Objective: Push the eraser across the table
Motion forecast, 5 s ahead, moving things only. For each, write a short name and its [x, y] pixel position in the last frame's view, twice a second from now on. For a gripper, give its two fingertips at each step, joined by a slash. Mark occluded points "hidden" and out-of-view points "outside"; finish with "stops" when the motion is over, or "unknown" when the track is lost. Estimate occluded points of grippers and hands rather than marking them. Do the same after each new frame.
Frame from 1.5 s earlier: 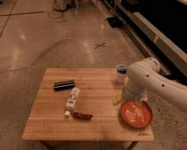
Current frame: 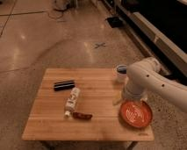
black eraser with white stripes: [64, 85] [64, 85] [64, 85] [64, 85] [64, 85] [64, 85] [64, 85] [64, 86] [60, 86] [57, 86] [55, 86]
robot's right gripper: [136, 105]/[113, 104] [136, 105]/[113, 104] [127, 103]/[116, 103] [116, 94]/[114, 94] [104, 88]/[103, 88] [94, 85]/[93, 86] [85, 85]/[84, 85] [78, 84]/[77, 84] [71, 85]/[70, 86] [66, 88]/[65, 88] [66, 87]/[65, 88]

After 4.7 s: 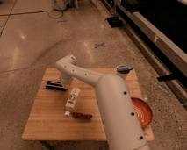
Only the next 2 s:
black eraser with white stripes: [56, 86] [55, 85] [50, 86] [46, 85] [41, 85]
robot's right gripper: [66, 88]/[65, 88] [65, 87]/[64, 88] [60, 89]/[59, 89] [56, 89]/[55, 89] [51, 88]/[50, 88]

